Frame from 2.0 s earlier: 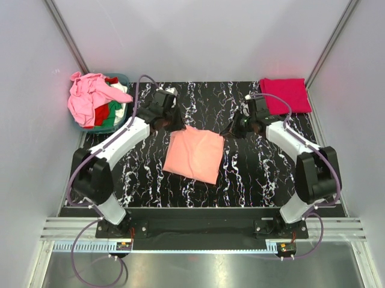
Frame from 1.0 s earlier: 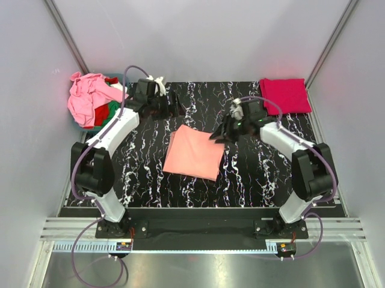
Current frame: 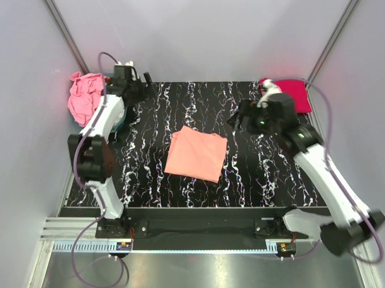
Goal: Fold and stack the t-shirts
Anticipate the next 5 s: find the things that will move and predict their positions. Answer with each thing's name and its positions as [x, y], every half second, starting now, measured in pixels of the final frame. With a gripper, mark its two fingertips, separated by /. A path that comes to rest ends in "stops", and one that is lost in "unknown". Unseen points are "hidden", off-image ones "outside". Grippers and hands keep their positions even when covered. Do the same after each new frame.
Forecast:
folded salmon t-shirt: [196, 154] [196, 154] [196, 154] [196, 154] [193, 155] [204, 147] [231, 137] [259, 121] [278, 103] [290, 95] [288, 96]
robot's left gripper: [141, 101]/[158, 95] [142, 100]/[159, 95] [142, 100]/[159, 95] [153, 106]/[167, 102] [168, 122]/[181, 119] [167, 120]/[180, 116] [166, 118]/[180, 115] [166, 118]/[179, 114] [166, 116]/[179, 112] [168, 116]/[181, 112] [170, 116]/[182, 111]
robot's right gripper: [228, 122]/[248, 124] [233, 144]/[253, 147] [221, 144]/[234, 152] [213, 141]/[222, 150] [212, 145]/[216, 148] [220, 139]/[220, 139] [256, 130]/[256, 130] [278, 107]/[278, 107] [293, 86]/[293, 86] [305, 78]/[305, 78] [299, 81]/[299, 81]

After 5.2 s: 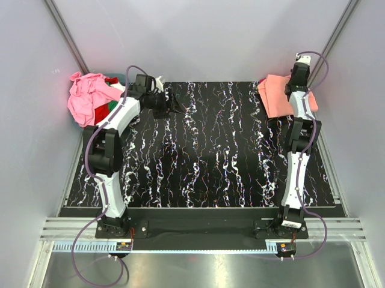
robot's left gripper: [171, 116]/[183, 112] [177, 121]/[189, 117] [176, 120]/[188, 117] [173, 119]/[185, 115] [173, 119]/[185, 115] [173, 119]/[185, 115] [173, 119]/[185, 115] [173, 119]/[185, 115] [173, 119]/[185, 115] [156, 104]/[171, 102] [119, 96]/[141, 91]
robot's right gripper: [300, 82]/[304, 82] [308, 75]/[324, 81] [277, 58]/[294, 61] [261, 75]/[275, 77] [266, 79]/[272, 80] [269, 80]/[269, 80] [263, 78]/[263, 78] [260, 85]/[260, 85] [244, 71]/[262, 70] [173, 144]/[190, 134] [195, 170]/[213, 163]

